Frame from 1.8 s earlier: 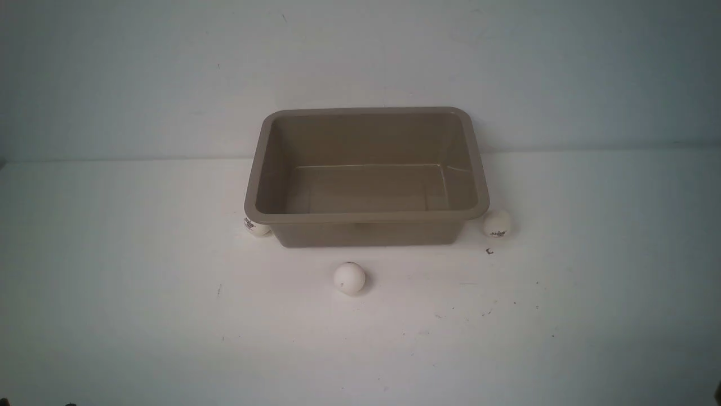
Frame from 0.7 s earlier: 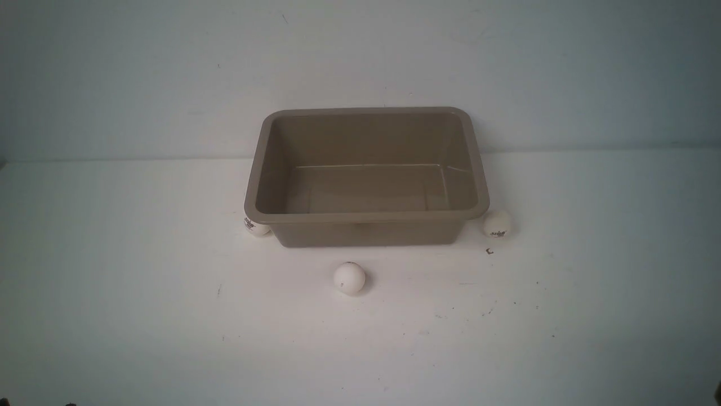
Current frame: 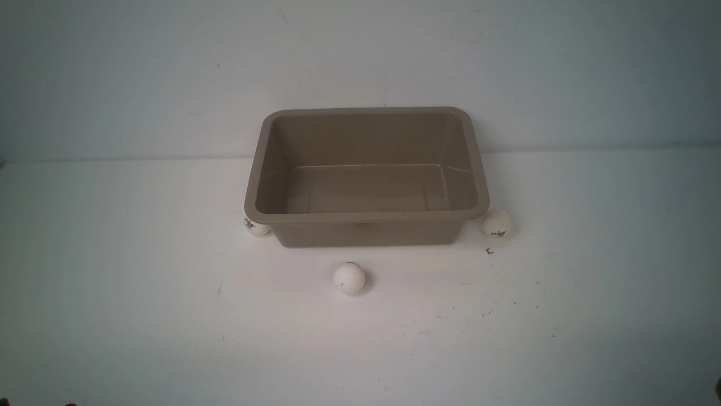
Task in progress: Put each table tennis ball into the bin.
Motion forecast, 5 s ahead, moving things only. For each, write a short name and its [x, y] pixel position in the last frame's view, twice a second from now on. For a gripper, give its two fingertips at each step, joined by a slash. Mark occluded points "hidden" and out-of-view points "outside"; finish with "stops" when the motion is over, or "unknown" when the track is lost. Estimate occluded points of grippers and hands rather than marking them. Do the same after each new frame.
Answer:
robot's left gripper: outside outside outside outside [56, 401]/[91, 390] [62, 400]/[93, 387] [45, 347]/[85, 356] [113, 320]/[158, 350] [129, 302]/[173, 329] [155, 170]/[197, 196] [286, 219]/[313, 239]
robot's right gripper: outside outside outside outside outside outside outside outside outside [643, 226]/[692, 191] [641, 159]/[694, 129]

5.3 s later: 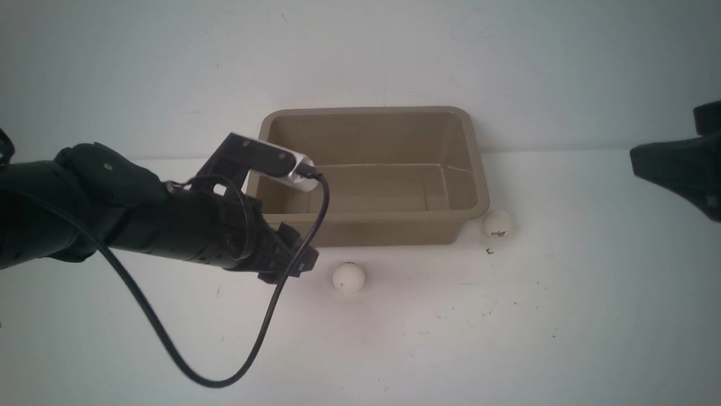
white table tennis ball: [349, 279] [349, 279] [349, 279] hidden [349, 279] hidden hidden hidden hidden [338, 152] [348, 181]
robot's left gripper: [290, 242]/[318, 254] [227, 271]/[258, 281] [329, 248]/[365, 270] [334, 267]/[370, 283] [331, 260]/[369, 268] [333, 268]/[370, 276] [341, 273]/[376, 284] [350, 279]/[374, 287] [382, 231]/[405, 247] [319, 110]/[346, 126] [340, 126]/[374, 140]
robot's right gripper: [641, 158]/[694, 124] [643, 150]/[697, 115] [637, 162]/[688, 126] [635, 166]/[686, 132] [634, 169]/[684, 135] [634, 169]/[684, 135] [632, 167]/[682, 134] [629, 171]/[678, 138] [629, 171]/[678, 138] [625, 177]/[672, 144] [622, 187]/[667, 154]

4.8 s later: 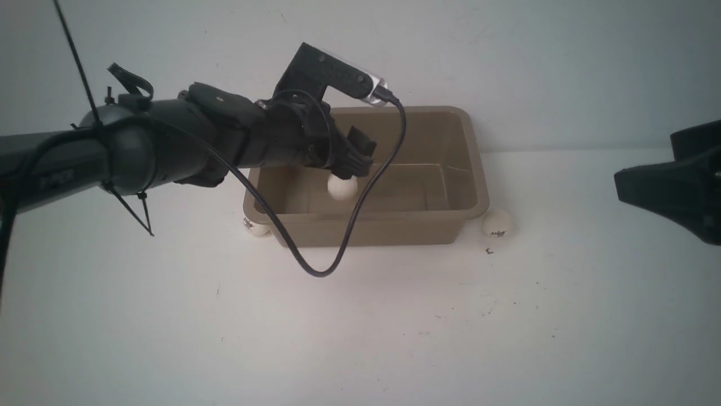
white table tennis ball: [342, 186] [357, 173] [373, 165] [393, 164] [414, 163] [421, 162] stops
robot's left gripper: [337, 125]/[371, 143] [357, 72]/[388, 87] [252, 37]/[287, 54] [200, 98]/[234, 114] [125, 61]/[161, 79] [185, 58]/[222, 86] outside outside/[308, 7] [194, 123]/[221, 134] [234, 195]/[258, 203] [287, 176]/[312, 184]
robot's right gripper: [623, 181]/[670, 148] [624, 187]/[670, 153] [622, 187]/[669, 154] [610, 187]/[655, 159] [584, 176]/[626, 155] [554, 178]/[588, 153] [548, 182]/[583, 156] [549, 174]/[585, 149] [549, 173]/[585, 149] [548, 170]/[585, 146] [537, 190]/[572, 168]

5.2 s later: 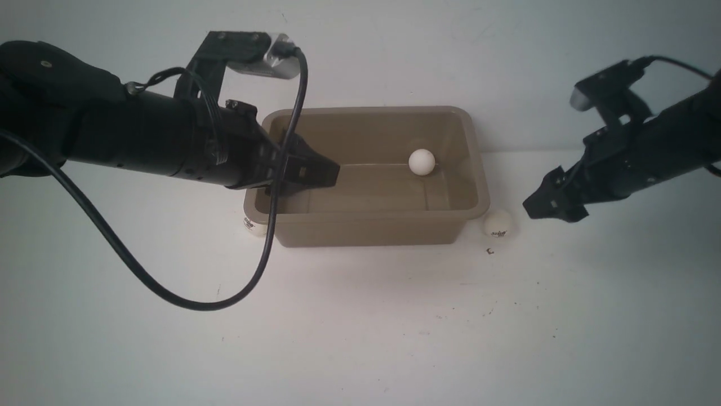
white table tennis ball: [421, 162] [421, 162] [421, 162] [414, 163] [404, 164] [393, 166] stops
white table tennis ball: [498, 223] [498, 223] [498, 223] [498, 224] [498, 224] [503, 223] [492, 211] [462, 191] [431, 171] hidden hidden
robot's left gripper: [305, 166]/[332, 173] [317, 165]/[344, 171] [318, 164]/[345, 170] [319, 163]/[345, 169] [320, 161]/[347, 166] [320, 161]/[347, 166] [321, 160]/[347, 165] [326, 150]/[352, 155] [327, 149]/[353, 153] [335, 127]/[361, 129] [328, 144]/[352, 155]
robot's right gripper: [529, 207]/[562, 186] [505, 200]/[535, 183] [495, 226]/[522, 210] [474, 231]/[501, 214] [479, 230]/[502, 214] [489, 230]/[505, 219] [503, 189]/[520, 176] [460, 129]/[477, 112] [419, 167]/[435, 151] [406, 172]/[427, 151] [416, 100]/[445, 75]

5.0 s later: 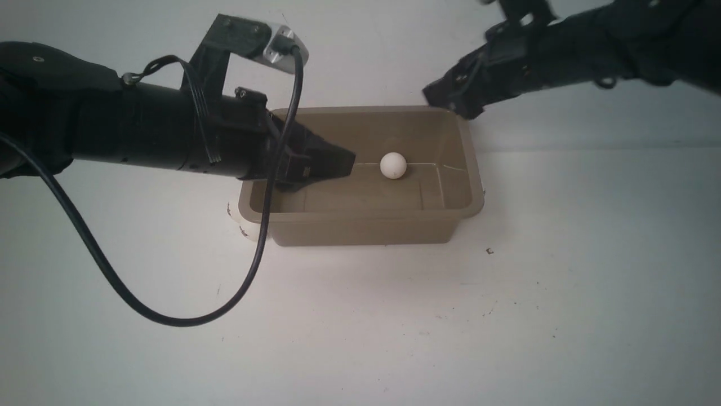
white table tennis ball: hidden [379, 221] [366, 220] stops
white table tennis ball: hidden hidden hidden hidden hidden hidden hidden hidden hidden [488, 147] [484, 89]
robot's right gripper: [423, 96]/[453, 71] [516, 143]/[545, 117] [502, 189]/[519, 160] [525, 139]/[543, 119] [506, 173]/[521, 154] [480, 187]/[495, 162] [477, 198]/[492, 173] [465, 199]/[481, 173] [460, 198]/[472, 181] [477, 165]/[492, 149] [481, 95]/[495, 74]

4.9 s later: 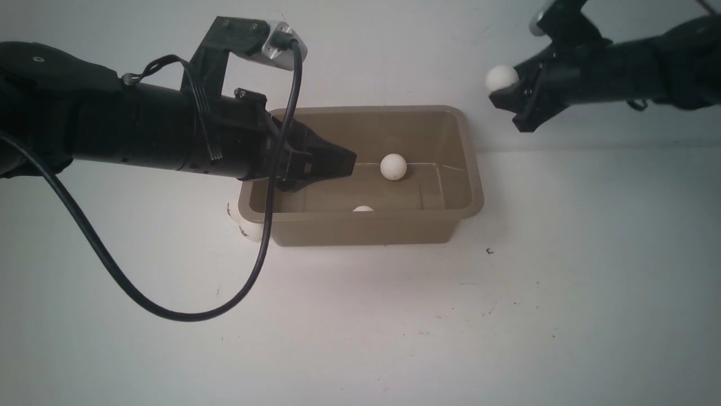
white table tennis ball: [363, 220] [363, 220] [363, 220] [354, 220] [346, 220] [335, 221] stops
white table tennis ball: [502, 81] [411, 121] [404, 150] [385, 174] [366, 198] [360, 204] [355, 209] stops
robot's left gripper: [325, 151]/[351, 161] [317, 156]/[342, 168] [292, 170]/[317, 189] [183, 119]/[213, 136] [164, 155]/[194, 173] [163, 196]/[189, 212] [183, 195]/[205, 210] [170, 180]/[193, 196] [176, 160]/[201, 172] [181, 158]/[205, 170] [178, 165]/[202, 180]
robot's right gripper: [491, 100]/[507, 80] [407, 136]/[417, 114] [396, 166]/[408, 147] [393, 116]/[415, 87] outside outside outside outside [467, 15]/outside outside outside

